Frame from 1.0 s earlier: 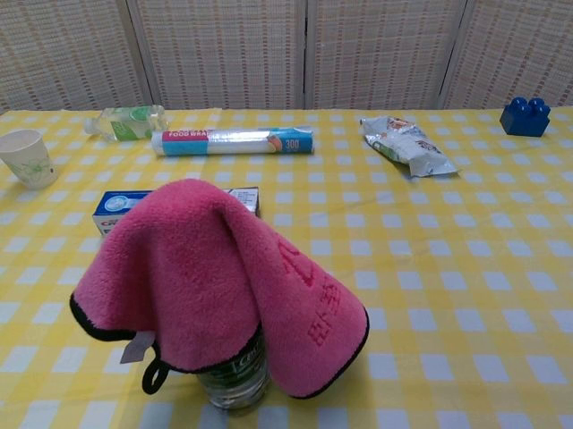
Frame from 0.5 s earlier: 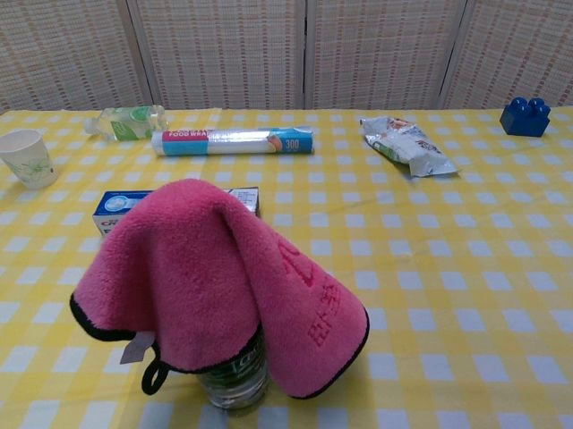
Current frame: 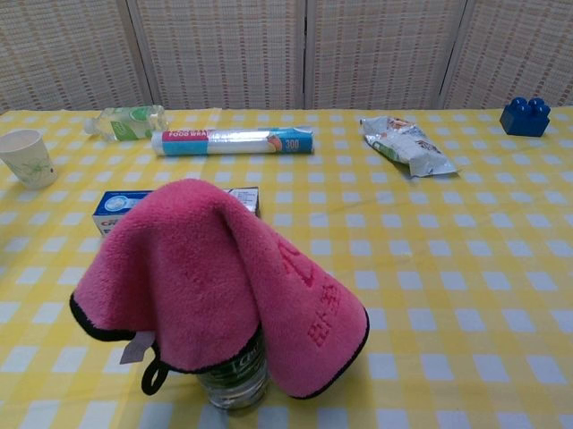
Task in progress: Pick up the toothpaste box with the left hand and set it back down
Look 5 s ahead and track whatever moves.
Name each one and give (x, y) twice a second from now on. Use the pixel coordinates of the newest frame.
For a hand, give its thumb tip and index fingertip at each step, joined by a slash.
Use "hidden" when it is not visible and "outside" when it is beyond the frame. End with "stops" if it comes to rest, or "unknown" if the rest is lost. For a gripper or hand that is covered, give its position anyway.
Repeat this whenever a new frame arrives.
blue and white toothpaste box: (176, 211) (176, 211) (176, 211) (176, 211) (176, 210) (138, 183) (93, 136) (44, 100) (33, 93) (108, 131) (165, 198)
white toothpaste tube: hidden hidden hidden hidden hidden hidden hidden (181, 196) (167, 198) stops
left robot hand: outside (38, 170)/(85, 97) (68, 213)/(124, 152) (102, 230)/(152, 179) (112, 229)/(146, 189) (70, 182)/(110, 146) (23, 124)/(67, 78) (0, 92)/(24, 31) (0, 80)/(13, 16) (31, 111)/(72, 47) (72, 159)/(128, 95)

